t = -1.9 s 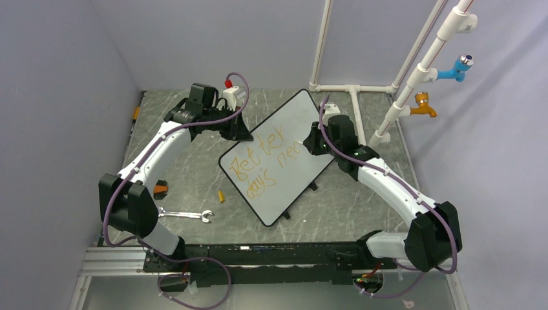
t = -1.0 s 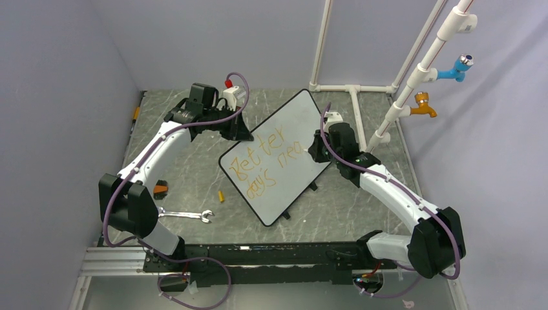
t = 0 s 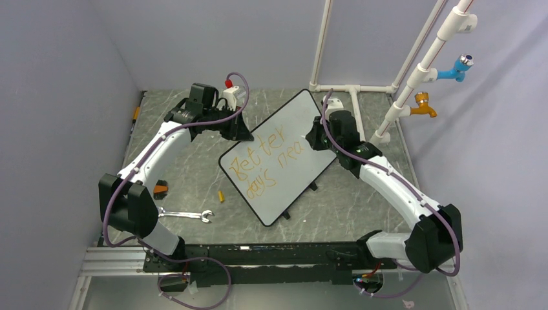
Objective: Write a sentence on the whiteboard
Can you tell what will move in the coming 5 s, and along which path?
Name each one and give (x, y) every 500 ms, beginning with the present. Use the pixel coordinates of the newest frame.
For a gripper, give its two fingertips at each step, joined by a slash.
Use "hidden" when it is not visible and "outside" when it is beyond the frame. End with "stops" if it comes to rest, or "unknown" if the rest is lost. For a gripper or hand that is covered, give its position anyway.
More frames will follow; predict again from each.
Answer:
white marker pen: (313, 139) (311, 140) (312, 142) (312, 144) (314, 142) (318, 136) (322, 132) (327, 142) (329, 150) (329, 154) (329, 157)
robot's right gripper: (308, 136)/(310, 136) (306, 137)/(308, 137) (310, 148)/(311, 148) (310, 148)/(312, 148) (307, 139)/(309, 138) (307, 133)/(309, 133) (319, 128)/(320, 128) (325, 142)/(327, 141) (324, 147)/(326, 147) (324, 150)/(326, 150) (325, 153)/(326, 153)

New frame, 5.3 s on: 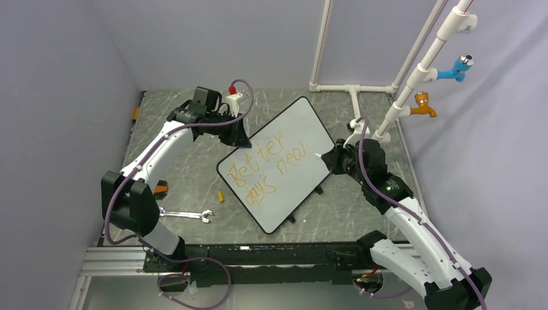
black-framed whiteboard: (278, 164) (277, 164) (277, 164) (277, 165) (277, 165) (285, 169) (297, 171) stops
robot's left gripper: (250, 146)/(251, 146) (248, 145)/(250, 146) (245, 147)/(250, 149) (245, 147)/(251, 150) (245, 147)/(252, 150) (252, 158)/(257, 159) (265, 160)/(271, 162) (257, 155)/(268, 158) (228, 141)/(246, 145) (205, 178)/(222, 177) (211, 189)/(221, 187)

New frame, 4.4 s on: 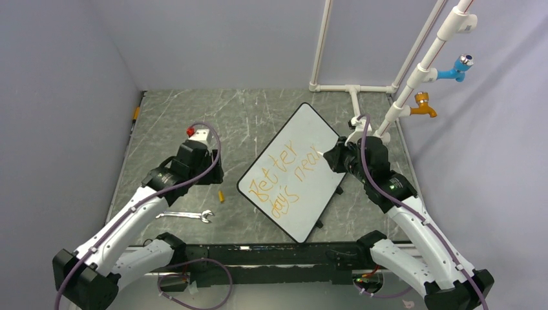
white marker pen: (331, 157) (331, 157) (331, 157) (331, 157) (330, 157) (326, 156) (314, 156) (301, 156) (287, 164) (279, 169) (279, 166)
orange marker cap: (221, 196) (221, 196) (221, 196) hidden hidden (222, 182) (225, 175) (229, 167) (244, 171) (253, 173) (253, 173)
robot's left gripper: (205, 173)/(223, 173) (210, 188)/(221, 186) (214, 194)/(222, 192) (216, 199)/(222, 197) (222, 195)/(224, 194) (222, 193)/(222, 193) (220, 172)/(220, 172) (227, 170)/(227, 170) (251, 172)/(251, 172) stops
robot's right gripper: (326, 154)/(328, 154) (326, 153)/(328, 153) (326, 153)/(328, 153) (326, 153)/(328, 153) (326, 153)/(328, 153) (322, 153)/(324, 153) (307, 151)/(309, 150) (295, 154)/(296, 154) (278, 165)/(279, 164) (274, 167)/(274, 166) (274, 165)/(274, 164)

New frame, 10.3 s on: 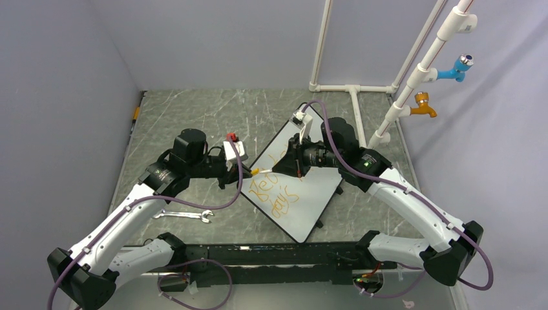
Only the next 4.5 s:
white marker pen: (279, 170) (279, 167) (278, 166) (277, 165) (277, 167) (276, 168) (270, 171) (265, 175) (256, 175) (245, 176)
orange marker cap: (254, 172) (254, 172) (254, 172) (253, 172) (253, 173) (253, 174) (251, 179) (249, 184) (242, 187) (233, 191)
robot's left gripper: (252, 174)/(252, 174) (252, 174)/(252, 174) (252, 174)/(252, 174) (251, 174)/(251, 174) (251, 174)/(251, 174) (251, 175)/(251, 175) (249, 179)/(249, 179) (247, 185)/(247, 185) (243, 187)/(243, 187) (232, 193)/(232, 193)
robot's right gripper: (273, 168)/(274, 167) (273, 167)/(275, 166) (272, 165)/(273, 164) (271, 165)/(272, 164) (272, 167)/(274, 166) (271, 167)/(272, 166) (265, 171)/(265, 170) (257, 178)/(258, 177) (251, 181)/(252, 180) (235, 182)/(237, 182)

